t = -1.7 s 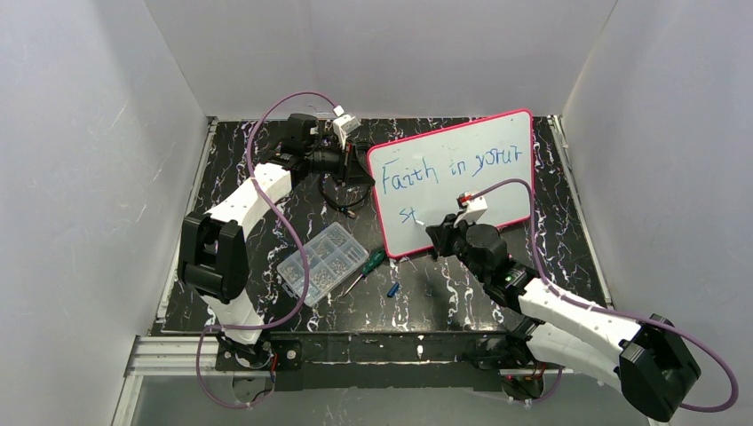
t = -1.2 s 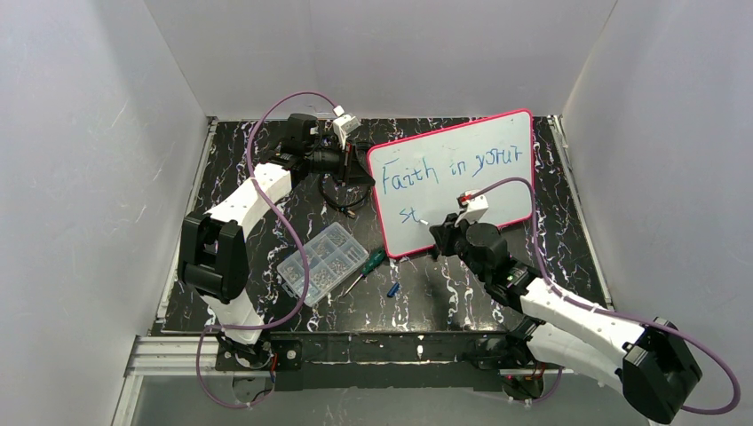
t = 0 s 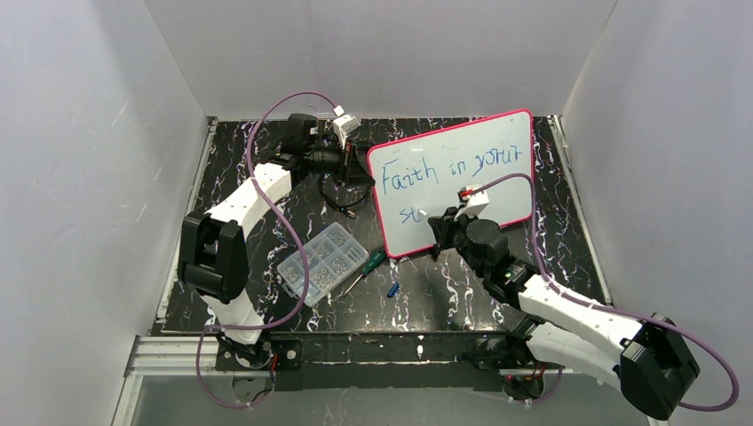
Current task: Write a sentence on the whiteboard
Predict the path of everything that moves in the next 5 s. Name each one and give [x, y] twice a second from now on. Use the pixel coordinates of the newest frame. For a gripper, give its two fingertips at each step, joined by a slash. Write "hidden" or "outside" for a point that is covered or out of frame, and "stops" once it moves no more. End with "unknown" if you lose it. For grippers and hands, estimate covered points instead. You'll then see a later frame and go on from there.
robot's right gripper: [432, 217]/[433, 217] [436, 220]/[437, 220] [436, 225]/[437, 225] [438, 220]/[439, 219] [441, 216]/[442, 215] [441, 218]/[442, 218] [447, 216]/[448, 216] [444, 212]/[445, 212] [441, 217]/[442, 217] [445, 221]/[446, 221] [450, 217]/[452, 217]

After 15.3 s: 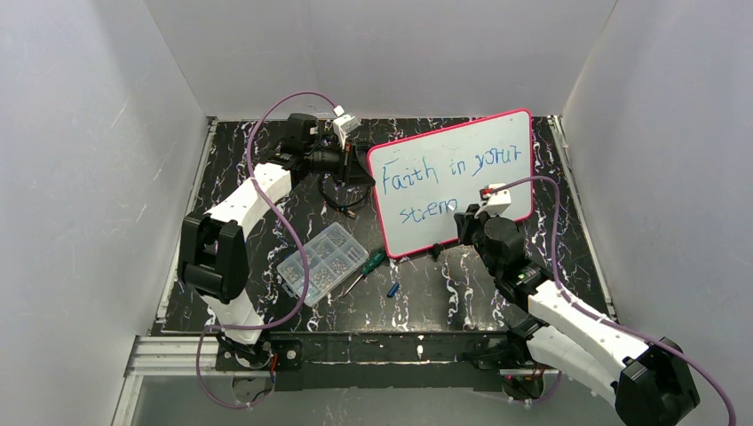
robot's right gripper: [459, 213]/[460, 213] [463, 214]/[464, 213] [465, 211]/[466, 211] [464, 214]/[466, 214] [464, 219]/[465, 219] [463, 219]/[465, 219] [463, 225]/[463, 225] [459, 227]/[460, 227] [466, 214]/[467, 214] [469, 210]/[470, 210] [477, 208]/[479, 208]

